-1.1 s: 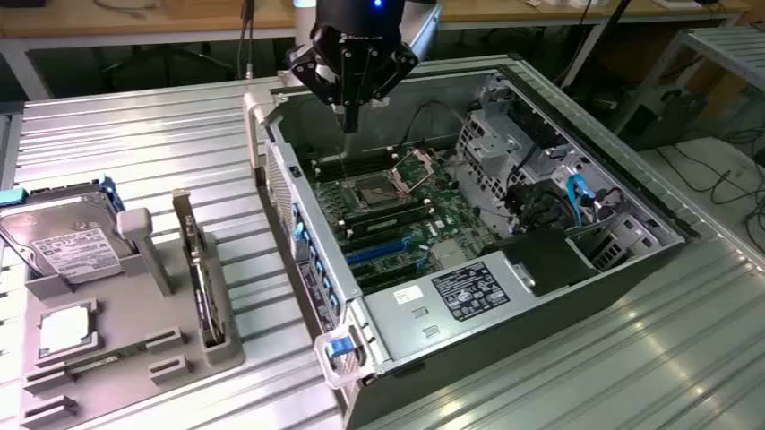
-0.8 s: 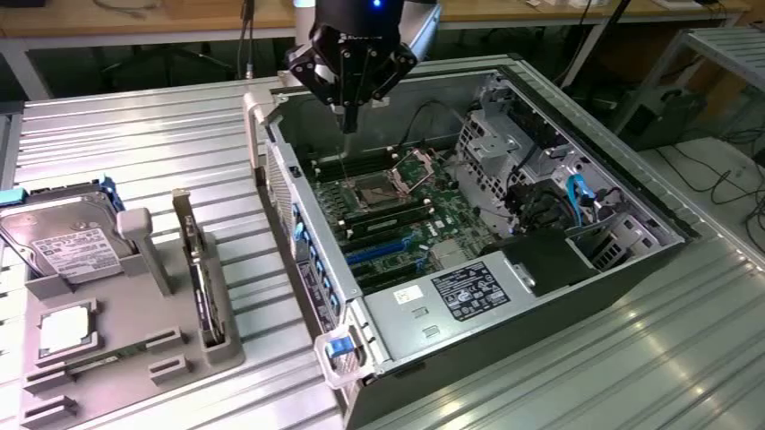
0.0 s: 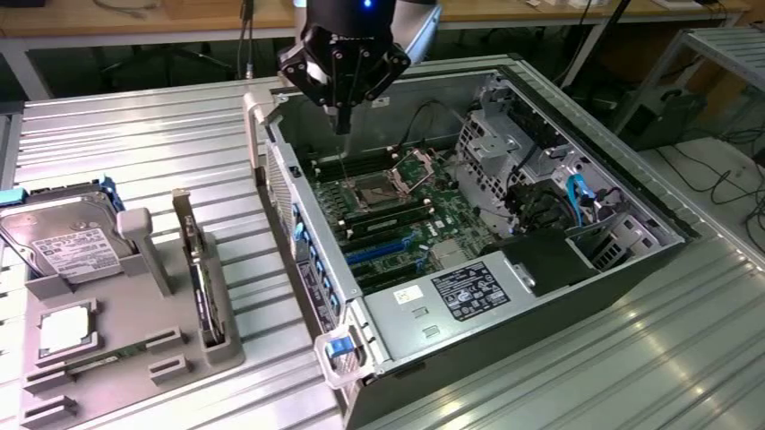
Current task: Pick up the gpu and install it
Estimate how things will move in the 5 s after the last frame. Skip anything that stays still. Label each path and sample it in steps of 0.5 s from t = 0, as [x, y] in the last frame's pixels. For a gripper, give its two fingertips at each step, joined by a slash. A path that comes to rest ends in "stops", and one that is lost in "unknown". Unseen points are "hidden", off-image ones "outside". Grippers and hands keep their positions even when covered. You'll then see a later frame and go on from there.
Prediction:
gripper: [341, 129]/[341, 129] [338, 130]/[337, 130] [334, 130]/[334, 130] [328, 131]/[328, 131] [324, 132]/[324, 132] [320, 133]/[320, 133] [316, 133]/[316, 133] [313, 134]/[312, 134] [309, 135]/[308, 135] [306, 135]/[305, 135] [302, 136]/[301, 136]

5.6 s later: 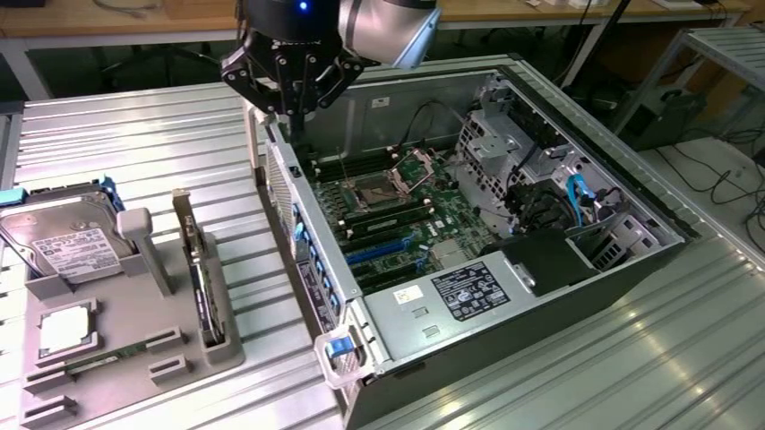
gripper: [297, 137]/[296, 137] [283, 141]/[282, 141] [232, 156]/[231, 156] [214, 168]/[214, 168] [210, 173]/[209, 173] [205, 177]/[204, 177] [196, 181]/[195, 181] [189, 183]/[188, 183] [181, 186]/[181, 186] [175, 189]/[174, 189] [168, 191]/[167, 191]

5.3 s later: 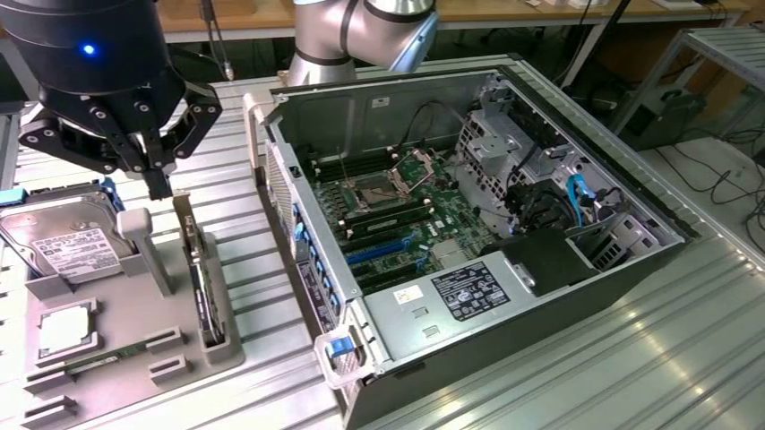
gripper: [163, 192]/[162, 192] [160, 193]/[159, 193] [160, 193]/[159, 193] [160, 193]/[159, 193] [173, 190]/[145, 197] [186, 185]/[130, 198] [194, 184]/[122, 201] [198, 190]/[123, 208] [201, 198]/[127, 216] [203, 203]/[132, 221] [205, 208]/[135, 226]

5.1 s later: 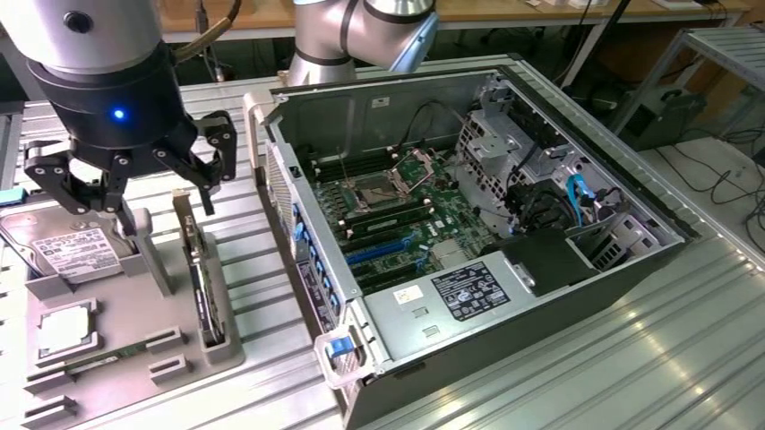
gripper: [206, 210]/[135, 228] [207, 215]/[138, 233] [208, 221]/[141, 239] [210, 227]/[144, 246] [213, 236]/[148, 254] [215, 243]/[151, 261] [216, 249]/[154, 267] [218, 254]/[156, 273] [219, 259]/[158, 277] [220, 264]/[161, 282] [222, 269]/[163, 287]

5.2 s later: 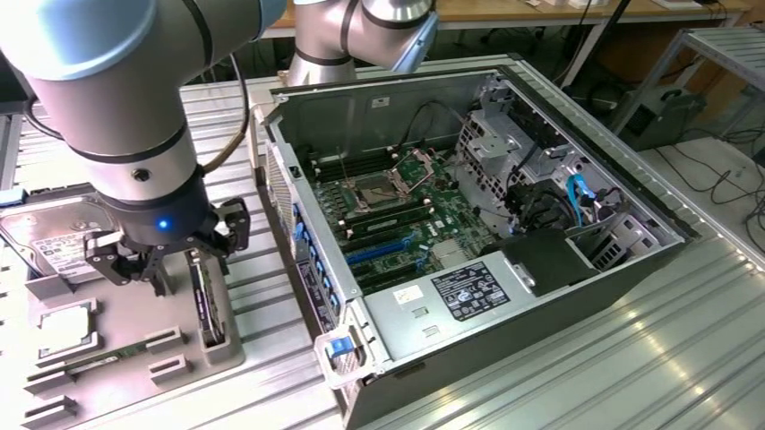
gripper: [222, 270]/[164, 289] [224, 275]/[167, 293] [225, 279]/[169, 297] [226, 283]/[171, 300] [226, 284]/[171, 300] [226, 284]/[172, 301] [225, 286]/[178, 300] [222, 288]/[183, 300] [221, 289]/[185, 300] [220, 291]/[188, 301] [220, 292]/[191, 300]

